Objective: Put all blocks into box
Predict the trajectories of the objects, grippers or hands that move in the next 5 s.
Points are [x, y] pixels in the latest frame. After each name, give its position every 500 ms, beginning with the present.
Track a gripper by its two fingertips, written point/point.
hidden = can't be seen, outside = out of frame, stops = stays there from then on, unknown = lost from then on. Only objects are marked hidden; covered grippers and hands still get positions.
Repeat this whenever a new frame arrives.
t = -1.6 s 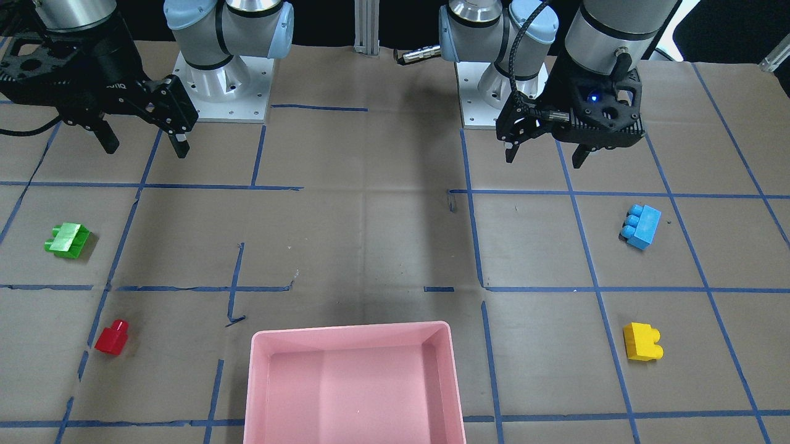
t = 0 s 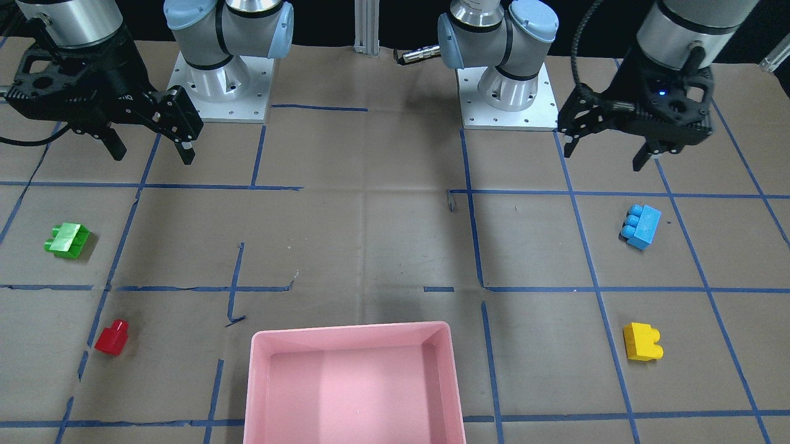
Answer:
blue block: [641, 226] [641, 226] [641, 226] [641, 226] [641, 226] [641, 226] [641, 226] [641, 227] [641, 228] [657, 230] [682, 232]
robot's left gripper: [629, 168]/[567, 156] [737, 166]/[678, 146] [761, 166]/[711, 142] [730, 204]/[685, 181] [692, 223]/[649, 203] [667, 237]/[629, 216] [657, 241]/[620, 220] [650, 238]/[615, 218] [649, 238]/[617, 220] [646, 238]/[623, 225] [670, 240]/[644, 228]
robot's right gripper: [191, 164]/[128, 159] [186, 178]/[125, 174] [101, 215]/[39, 213] [60, 249]/[5, 243] [61, 259]/[15, 253] [71, 245]/[28, 241] [74, 241]/[32, 236] [76, 242]/[35, 236] [80, 245]/[40, 239] [81, 244]/[45, 239] [77, 242]/[49, 238]

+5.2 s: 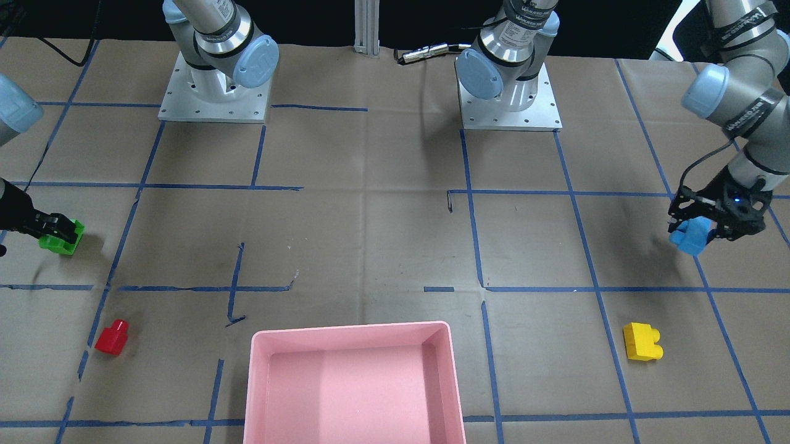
green block: [62, 237] [26, 257] [25, 282] [118, 319] [212, 355] [260, 375] [297, 391] [333, 407] stops
blue block: [693, 233] [706, 264] [685, 296] [567, 333] [449, 370] [425, 386] [421, 397] [417, 408] stops
robot's left gripper: [699, 244]/[671, 231] [746, 254]/[712, 241] [708, 299]/[668, 289] [577, 350]/[533, 346] [466, 382]/[426, 383] [430, 394]/[391, 395] [449, 391]/[389, 396] [542, 370]/[477, 377] [681, 336]/[616, 330] [750, 324]/[694, 310] [727, 344]/[675, 335]
robot's right gripper: [71, 240]/[43, 236] [14, 254]/outside [19, 304]/outside [138, 346]/[100, 353] [230, 359]/[200, 365] [302, 371]/[271, 377] [332, 365]/[289, 373] [317, 365]/[272, 374] [218, 375]/[163, 385] [142, 366]/[79, 371] [117, 337]/[69, 335]

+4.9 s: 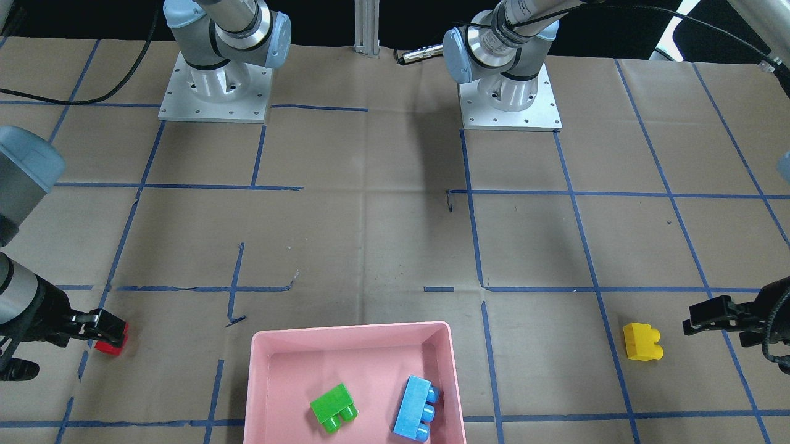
red block: [112, 338] [112, 338] [112, 338] [112, 338] [112, 338] [120, 341] [129, 345] [248, 365] [328, 374] [373, 375] [392, 374]
yellow block: [642, 342] [642, 342] [642, 342] [642, 342] [642, 342] [646, 343] [652, 345] [679, 344] [654, 344] [603, 346] [532, 361]
robot's left gripper: [738, 339]/[685, 328] [692, 351]/[645, 345] [671, 350]/[627, 344] [664, 346]/[620, 340] [670, 342]/[628, 337] [669, 344]/[629, 339] [661, 345]/[633, 341] [689, 346]/[657, 341] [710, 339]/[676, 335] [636, 340]/[599, 341] [535, 346]/[495, 350]
robot's right gripper: [120, 343]/[68, 342] [119, 333]/[72, 330] [125, 336]/[80, 331] [131, 341]/[88, 337] [131, 340]/[99, 337] [112, 342]/[92, 341] [125, 340]/[103, 341] [266, 359]/[247, 361] [359, 385]/[340, 385] [367, 388]/[322, 389] [305, 390]/[253, 396]

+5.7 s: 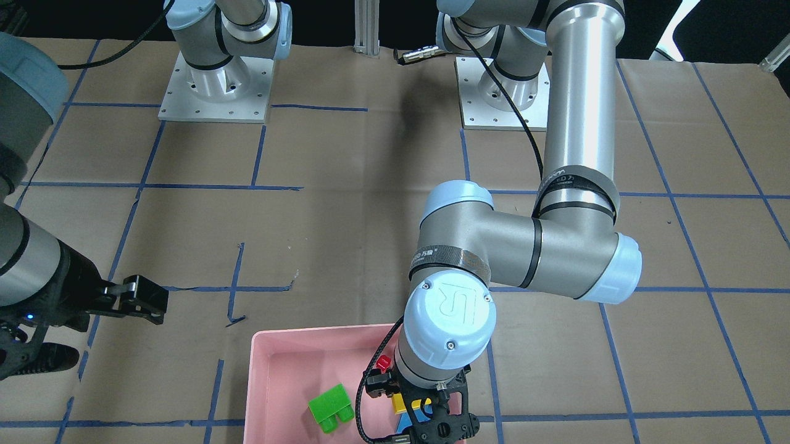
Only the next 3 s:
robot's left gripper: [428, 381]/[392, 389] [437, 378]/[381, 388] [496, 333]/[434, 336] [564, 223]/[504, 218] [566, 170]/[506, 164] stops
robot's right gripper: [164, 319]/[95, 326] [165, 233]/[93, 239] [197, 187]/[133, 192] [206, 180]/[143, 181] [216, 183]/[153, 179] stops

